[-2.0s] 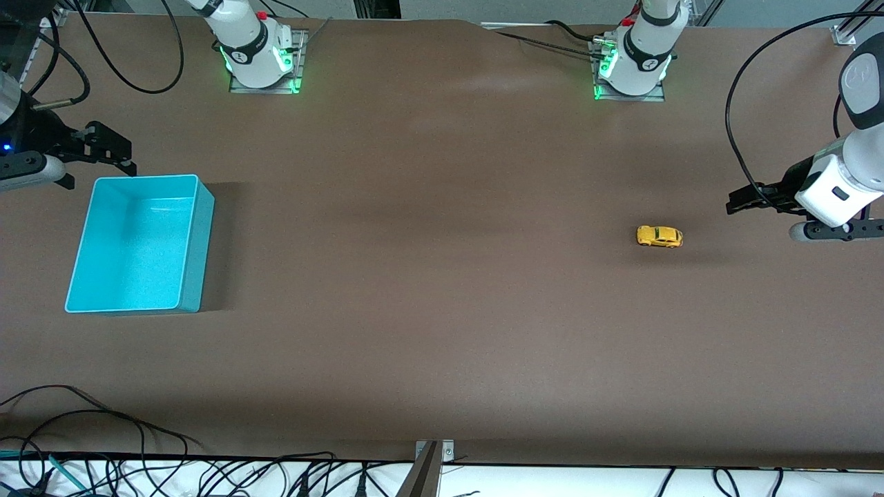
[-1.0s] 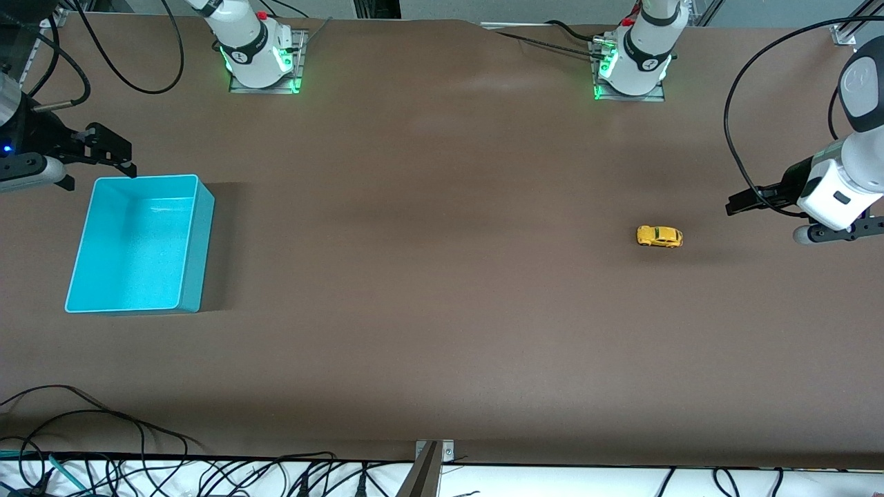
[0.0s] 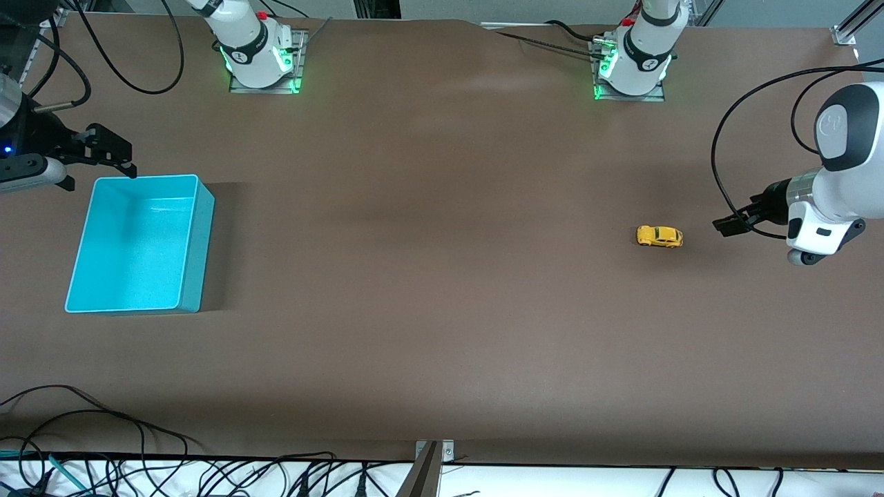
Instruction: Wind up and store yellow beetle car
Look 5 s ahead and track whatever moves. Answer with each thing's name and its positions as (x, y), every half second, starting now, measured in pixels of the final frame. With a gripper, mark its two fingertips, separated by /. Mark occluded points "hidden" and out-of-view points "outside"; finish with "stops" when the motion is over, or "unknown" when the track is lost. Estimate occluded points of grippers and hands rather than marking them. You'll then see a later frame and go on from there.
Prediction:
robot's left gripper: (716, 224)/(750, 202) (723, 212)/(763, 203) (722, 209)/(764, 201) (718, 214)/(757, 199) (716, 215)/(754, 199) (715, 217)/(752, 198) (708, 240)/(728, 208) (691, 252)/(695, 216) (668, 257)/(669, 222) (663, 254)/(664, 221) (660, 248)/(661, 219)
robot's right gripper: (76, 185)/(132, 174) (76, 186)/(132, 174) (76, 186)/(132, 174) (77, 186)/(133, 175) (78, 187)/(134, 176) (78, 187)/(134, 176) (79, 188)/(135, 177) (85, 193)/(140, 181) stops

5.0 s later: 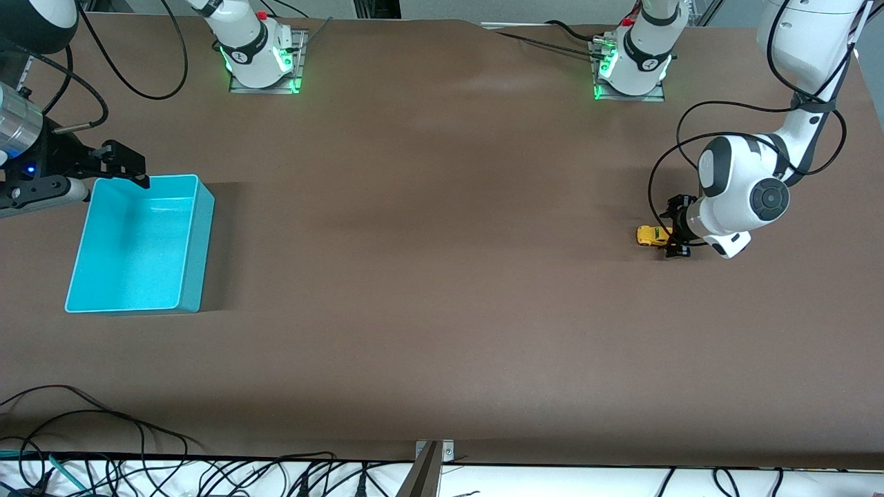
yellow toy beetle car: (659, 236) (658, 233) (633, 234) (615, 235) (632, 237) (659, 238) (670, 239) (676, 240) (682, 240) (602, 236) (440, 227)
robot's left gripper: (660, 248)/(661, 219) (658, 241)/(658, 224) (639, 244)/(639, 227) (608, 241)/(609, 225) (632, 244)/(632, 228) (660, 246)/(661, 230) (674, 248)/(674, 231) (690, 249)/(690, 233) (690, 251)/(690, 232) (689, 263)/(689, 234) (691, 269)/(692, 239)

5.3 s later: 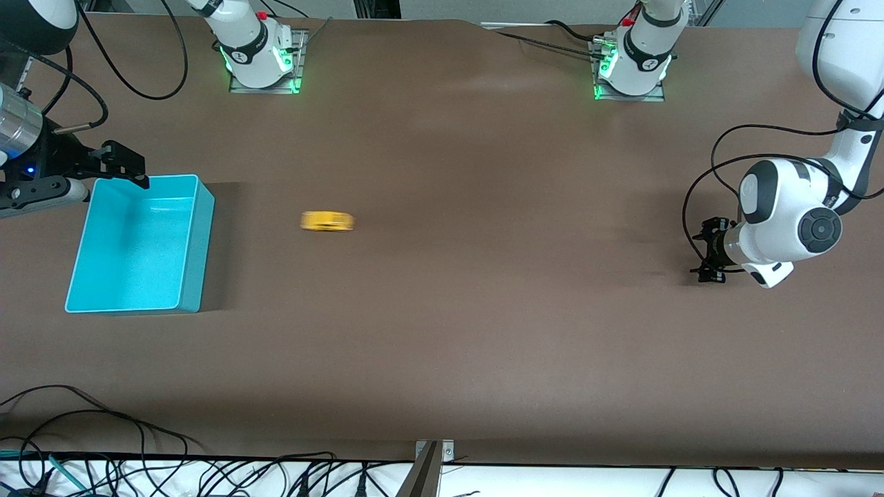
yellow toy beetle car: (327, 221) (243, 217) stops
robot's left gripper: (692, 271)/(694, 240) (692, 277)/(699, 246) (696, 280)/(708, 250) (694, 284)/(712, 251) (693, 275)/(722, 250) (696, 266)/(730, 245) (691, 257)/(728, 238) stops
robot's right gripper: (91, 196)/(144, 184) (90, 196)/(144, 184) (91, 197)/(144, 185) (97, 202)/(149, 190) (124, 236)/(172, 223) (157, 252)/(202, 239) (187, 260)/(228, 248) (212, 241)/(249, 223) (231, 240)/(256, 210) (218, 244)/(232, 209) (242, 233)/(251, 200)

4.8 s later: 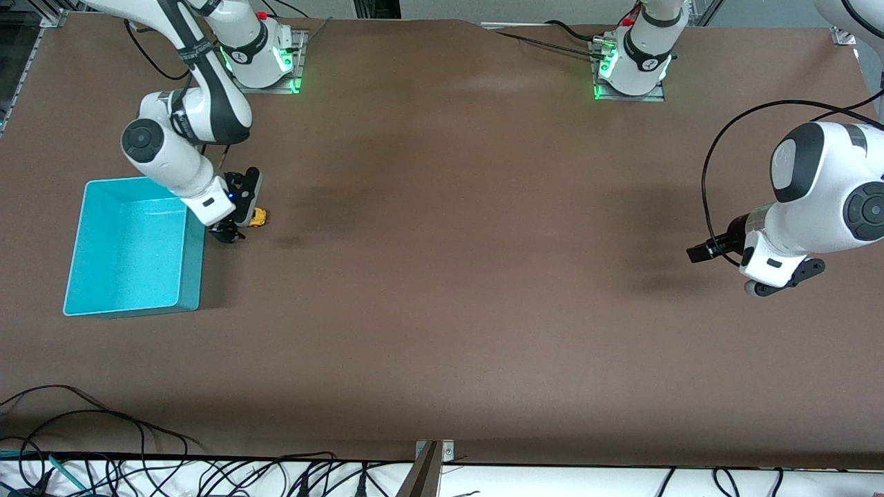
yellow toy beetle car: (243, 217) (243, 217) (243, 217) (242, 216) (238, 212) (234, 208) (220, 200) (196, 190) (168, 183) (130, 196) (135, 211)
robot's left gripper: (690, 252)/(729, 236) (693, 254)/(732, 238) (696, 255)/(736, 242) (710, 247)/(754, 241) (728, 236)/(776, 233) (735, 227)/(784, 224) stops
robot's right gripper: (239, 237)/(249, 203) (233, 233)/(240, 201) (240, 232)/(245, 200) (242, 233)/(246, 202) (242, 228)/(244, 210) (237, 222)/(238, 207) (222, 203)/(223, 187) (208, 191)/(207, 175) (169, 191)/(167, 175) (130, 206)/(126, 191) (136, 217)/(133, 202)

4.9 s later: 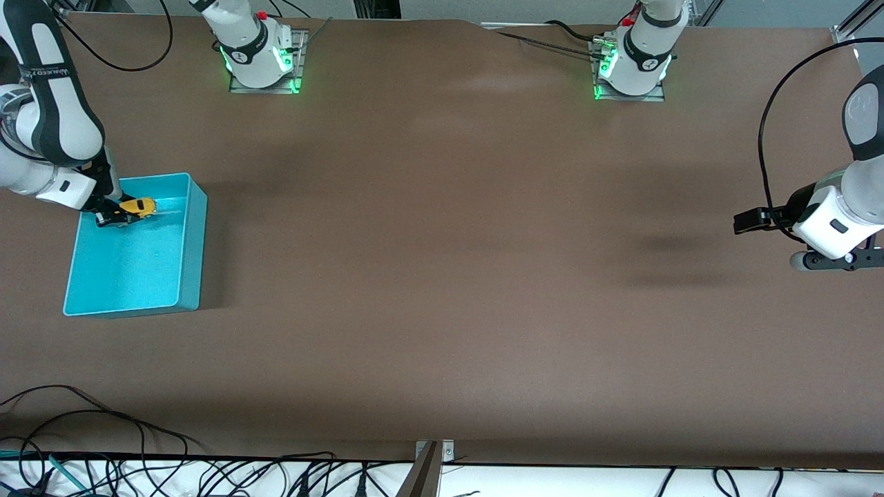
yellow toy beetle car: (133, 208) (145, 220) (149, 227) stops
robot's right gripper: (135, 217)/(131, 202) (147, 225)/(143, 210) (150, 235)/(147, 220) (149, 242)/(144, 210) (136, 230)/(135, 194) (121, 210)/(133, 170) (126, 200)/(157, 167) (137, 181)/(180, 165) (132, 166)/(182, 158) (102, 165)/(158, 157) (108, 169)/(166, 166)

